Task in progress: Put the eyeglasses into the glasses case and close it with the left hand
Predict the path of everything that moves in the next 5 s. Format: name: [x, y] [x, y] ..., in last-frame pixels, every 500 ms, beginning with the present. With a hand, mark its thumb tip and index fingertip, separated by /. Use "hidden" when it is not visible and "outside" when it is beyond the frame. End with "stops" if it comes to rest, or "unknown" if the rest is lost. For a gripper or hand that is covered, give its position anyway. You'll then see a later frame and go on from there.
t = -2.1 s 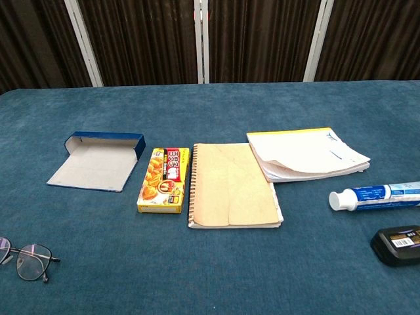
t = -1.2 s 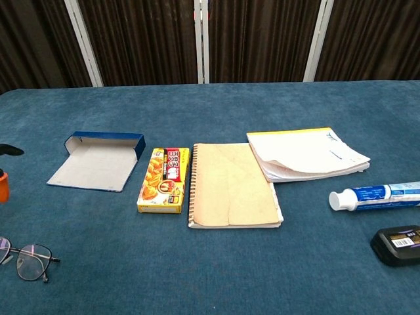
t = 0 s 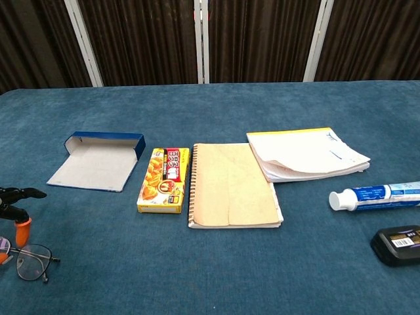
wire-frame eyeglasses: [16, 258] [9, 259] [21, 230] [64, 167] [92, 155] [101, 155] [103, 156] [104, 155] [106, 151] stops
left robot hand: [7, 256]/[21, 246] [7, 252]/[14, 251] [18, 222]/[25, 222] [62, 159]/[67, 159] [90, 150]/[94, 149] [96, 153]/[105, 135] [94, 160]/[115, 109] [102, 162]/[124, 113] [108, 154]/[127, 107] [97, 153]/[117, 106] [87, 155]/[108, 107]

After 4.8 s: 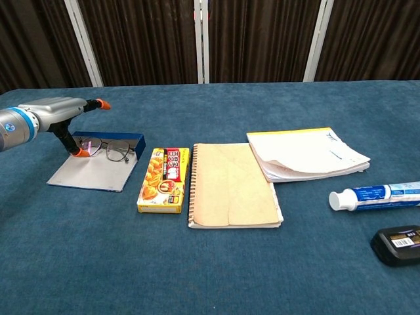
wire-frame eyeglasses: [105, 149] [105, 149] [105, 149] [105, 149] [105, 149] [105, 149] [105, 148] [108, 144] [108, 143] [103, 150] [89, 161]
blue glasses case: [98, 161] [98, 161] [98, 161] [98, 161] [98, 161] [98, 161] [98, 159] [103, 149] [106, 146] [101, 152] [86, 160]
left robot hand: [89, 154]/[110, 108] [84, 158]/[107, 111] [79, 177]/[103, 138] [77, 191]/[103, 156] [82, 191]/[107, 157] [84, 191]/[108, 159] [85, 188]/[108, 158] [86, 170]/[107, 148] [90, 160]/[106, 146] [86, 163]/[90, 157] [67, 164]/[72, 159]

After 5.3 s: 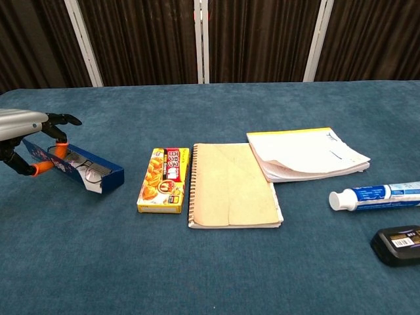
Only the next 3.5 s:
blue glasses case: [76, 166] [80, 173] [86, 170] [89, 170] [89, 171] [89, 171] [87, 174] [85, 175]
left robot hand: [53, 164]/[59, 159] [68, 170]/[75, 162] [79, 164]/[87, 156] [81, 159]/[97, 136] [76, 169]/[107, 121] [77, 190]/[111, 144] [79, 190]/[103, 158] [79, 191]/[98, 162]

